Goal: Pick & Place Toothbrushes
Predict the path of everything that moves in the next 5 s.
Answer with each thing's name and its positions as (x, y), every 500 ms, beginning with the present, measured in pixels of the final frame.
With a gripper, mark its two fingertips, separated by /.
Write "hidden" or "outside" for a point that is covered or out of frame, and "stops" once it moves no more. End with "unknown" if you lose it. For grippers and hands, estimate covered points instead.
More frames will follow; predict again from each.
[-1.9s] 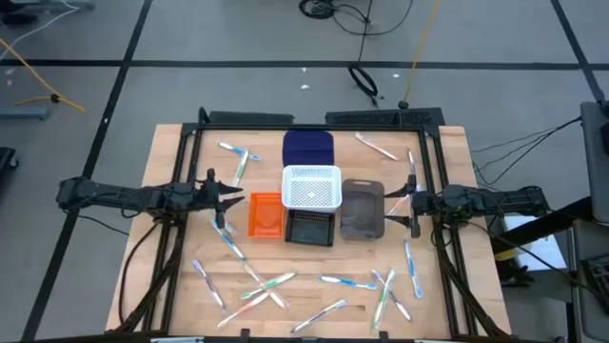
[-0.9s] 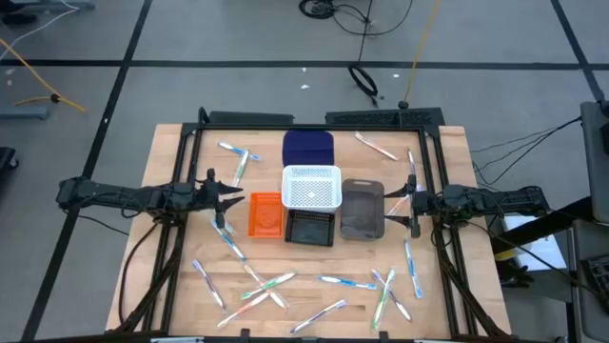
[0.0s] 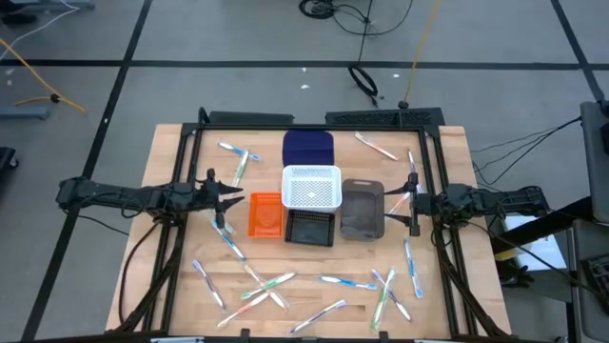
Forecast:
robot's right gripper: (383, 215)/(383, 196) (385, 211)/(384, 193) (388, 201)/(388, 183) (386, 193)/(388, 176) (383, 161)/(393, 152) (381, 143)/(391, 136) (379, 146)/(388, 141) (374, 152)/(382, 145) (376, 151)/(384, 144) (378, 157)/(386, 151) (379, 158)/(387, 152)

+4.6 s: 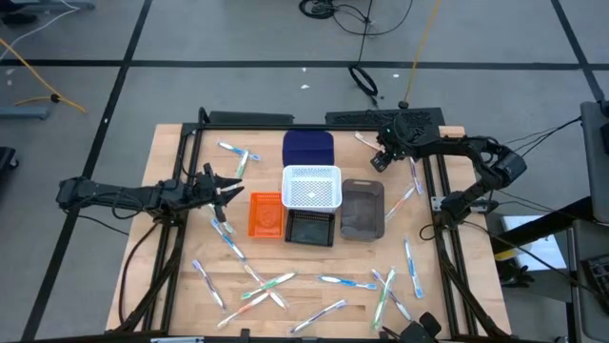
pink wrapped toothbrush: (376, 147) (376, 147) (376, 147) (374, 145) (362, 134) (343, 135) (320, 155) (308, 167) stops
robot's left gripper: (243, 181)/(245, 188) (243, 181)/(245, 188) (243, 181)/(245, 188) (243, 181)/(245, 188) (242, 180)/(245, 186) (241, 177)/(243, 184) (245, 179)/(246, 186) (262, 180)/(263, 187) (294, 170)/(296, 177) (304, 164)/(305, 172) (313, 168)/(314, 176)
robot's right gripper: (379, 158)/(387, 151) (380, 158)/(387, 152) (384, 156)/(384, 155) (383, 153)/(384, 153) (373, 139)/(374, 138) (346, 145)/(346, 144) (325, 169)/(325, 169) (315, 176)/(315, 175) stops

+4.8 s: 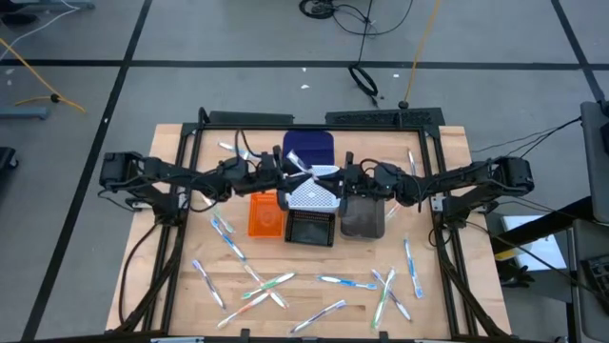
pink wrapped toothbrush: (306, 170) (306, 170) (306, 171) (297, 177) (281, 187) (265, 196) (265, 205) (267, 208) stops
robot's left gripper: (312, 168)/(313, 175) (312, 168)/(313, 175) (313, 174)/(313, 175) (313, 176)/(313, 176) (302, 182)/(302, 183) (272, 195)/(272, 195) (269, 208)/(270, 208) (266, 209)/(267, 211) (265, 208)/(267, 211) (261, 195)/(268, 203) (246, 183)/(253, 189)
robot's right gripper: (315, 180)/(315, 179) (315, 180)/(315, 179) (315, 181)/(315, 179) (314, 184)/(316, 176) (315, 189)/(318, 173) stops

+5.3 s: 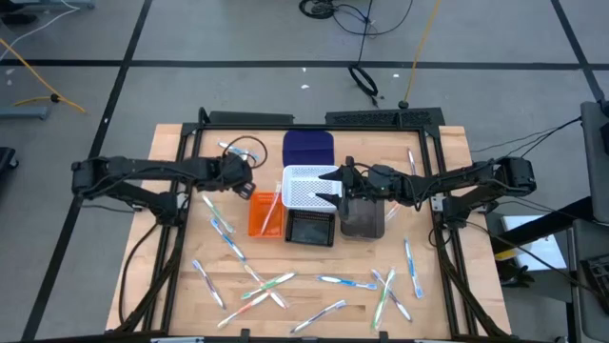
green wrapped toothbrush: (239, 173) (239, 173) (239, 173) (239, 173) (240, 173) (246, 170) (255, 164) (273, 169) (290, 173) (301, 176) (309, 179)
robot's left gripper: (233, 175)/(241, 180) (229, 168)/(237, 173) (231, 172)/(239, 176) (232, 178)/(240, 181) (237, 180)/(238, 180) (239, 175)/(239, 175) (253, 172)/(253, 172) (269, 178)/(269, 178) (287, 184)/(287, 184) (309, 188)/(309, 189) (315, 190)/(315, 190)
robot's right gripper: (316, 193)/(319, 178) (316, 193)/(319, 178) (316, 193)/(319, 178) (316, 193)/(319, 178) (316, 193)/(319, 178) (316, 193)/(319, 178) (315, 192)/(319, 177) (314, 188)/(317, 173) (315, 183)/(317, 168) stops

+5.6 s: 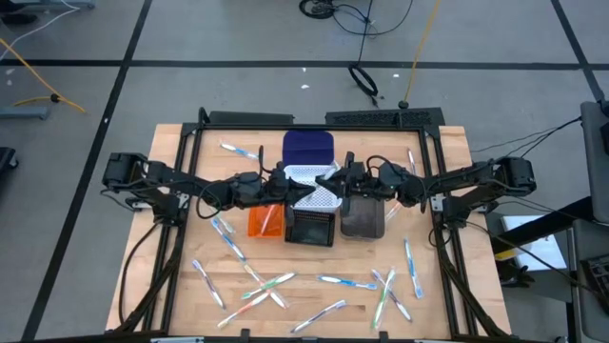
green wrapped toothbrush: (319, 182) (328, 184) (348, 191) (362, 199) (369, 206) (368, 211) (362, 214) stops
robot's left gripper: (315, 190)/(315, 190) (309, 186)/(310, 192) (304, 190)/(305, 195) stops
robot's right gripper: (316, 178)/(316, 178) (323, 179)/(323, 178) (342, 186)/(343, 185) (360, 197)/(360, 197) (364, 204)/(364, 203) (363, 210)/(364, 210) (362, 213)/(365, 209) (364, 212)/(367, 207) (384, 209)/(386, 204) (405, 190)/(410, 187) (417, 181)/(423, 179)

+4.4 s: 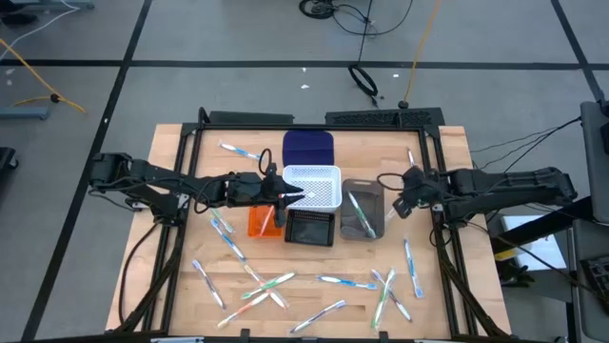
purple wrapped toothbrush: (415, 171) (415, 171) (415, 171) (415, 171) (415, 171) (414, 171) (409, 167) (392, 157) (366, 152) (341, 165) (327, 180)
robot's right gripper: (400, 194)/(405, 190) (416, 183)/(422, 181) (413, 176)/(419, 174) (413, 175)/(419, 173) (412, 178)/(418, 177) (415, 179)/(416, 179) (414, 174)/(415, 174) (397, 163)/(397, 163) (367, 159)/(367, 159) (343, 174)/(343, 174) (329, 189)/(329, 189)

